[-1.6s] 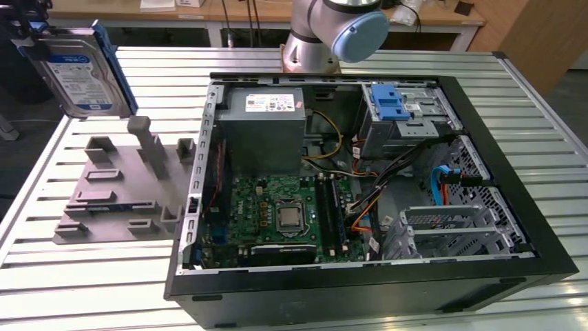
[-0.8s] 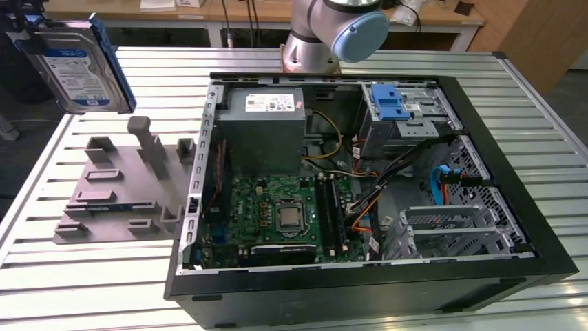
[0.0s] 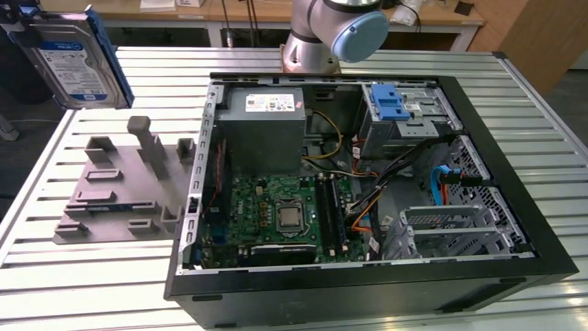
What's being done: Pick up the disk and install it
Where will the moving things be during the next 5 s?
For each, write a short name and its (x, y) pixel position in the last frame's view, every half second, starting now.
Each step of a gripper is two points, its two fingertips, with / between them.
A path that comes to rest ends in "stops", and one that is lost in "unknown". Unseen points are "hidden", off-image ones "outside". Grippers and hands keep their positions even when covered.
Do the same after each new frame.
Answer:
hard disk in blue caddy: (71, 60) (68, 55) (66, 50) (64, 45) (61, 40) (59, 34) (57, 29) (55, 27) (54, 28) (50, 34) (47, 35)
gripper: (46, 34)/(37, 44) (43, 28)/(33, 39) (39, 23)/(29, 33) (36, 17)/(26, 27) (32, 10)/(21, 21) (28, 4)/(17, 14) outside/(13, 7) outside/(12, 6) outside/(10, 7) (17, 2)/(4, 13) (11, 7)/outside

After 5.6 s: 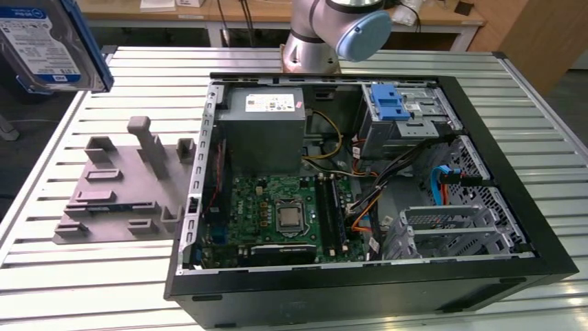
hard disk in blue caddy: (42, 34) (38, 30) (34, 31) (30, 36) (31, 38) (32, 40) (40, 41) (50, 41) (56, 44) (62, 47) (67, 49)
gripper: (4, 1)/outside outside outside outside outside outside outside (11, 6)/outside (22, 8)/(8, 20) (23, 11)/(9, 24) (23, 15)/(9, 28)

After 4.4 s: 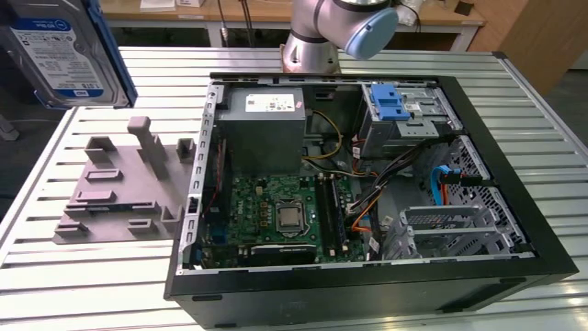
hard disk in blue caddy: (61, 46) (66, 49) (71, 52) (79, 54) (89, 55) (94, 59) (100, 62) (107, 66) (114, 70) (125, 72) (140, 72)
gripper: (23, 10)/(9, 23) (23, 14)/(9, 27) (30, 17)/(16, 30) (42, 17)/(29, 31) (54, 18)/(41, 31) (59, 21)/(47, 35) (63, 25)/(51, 39) (70, 29)/(58, 43) (77, 32)/(65, 47) (88, 34)/(77, 49) (106, 34)/(97, 49)

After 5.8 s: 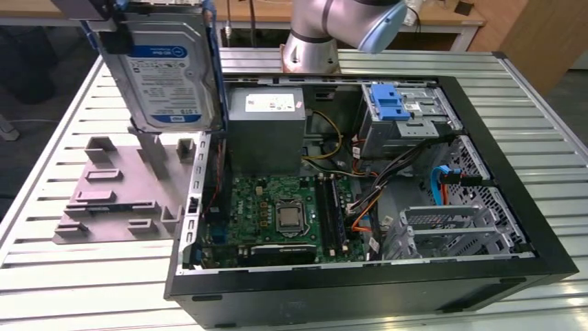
hard disk in blue caddy: (165, 72) (181, 74) (196, 76) (211, 78) (227, 80) (243, 79) (260, 77) (280, 77) (296, 76) (309, 76) (322, 76)
gripper: (133, 35)/(125, 50) (151, 37)/(144, 51) (168, 39)/(162, 54) (181, 43)/(176, 58) (197, 45)/(193, 61) (215, 43)/(212, 59) (234, 42)/(232, 58) (254, 42)/(253, 58) (272, 42)/(272, 58) (290, 42)/(291, 58) (302, 42)/(303, 58)

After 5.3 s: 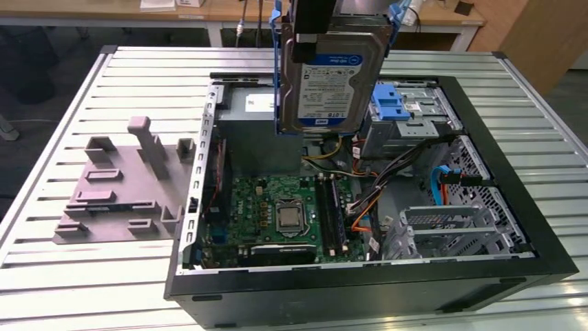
hard disk in blue caddy: (330, 75) (330, 75) (330, 76) (332, 80) (333, 83) (335, 87) (341, 89) (349, 91) (357, 94) (360, 102) (363, 109)
gripper: (302, 42)/(304, 58) (302, 42)/(304, 58) (302, 42)/(304, 58) (302, 43)/(304, 59) (303, 50)/(305, 67) (304, 54)/(306, 71) (314, 55)/(316, 72) (325, 55)/(328, 72) (326, 60)/(330, 78) (328, 68)/(332, 87) (330, 74)/(333, 93)

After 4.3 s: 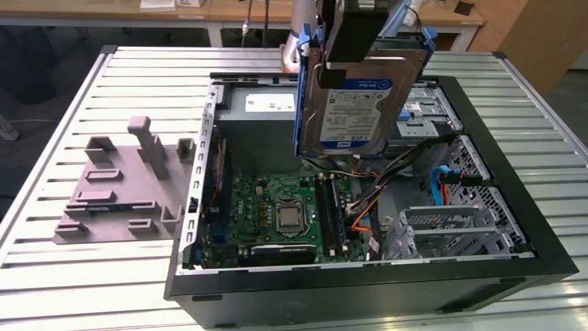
hard disk in blue caddy: (359, 99) (362, 107) (366, 110) (372, 111) (376, 118) (380, 124) (383, 128) (386, 132) (389, 138) (394, 143) (398, 146)
gripper: (327, 65)/(331, 83) (329, 72)/(332, 91) (332, 75)/(336, 95) (339, 76)/(343, 96) (342, 85)/(347, 105) (344, 91)/(349, 112) (349, 93)/(354, 114) (352, 97)/(357, 118) (355, 104)/(360, 125) (359, 109)/(364, 131) (365, 112)/(371, 133)

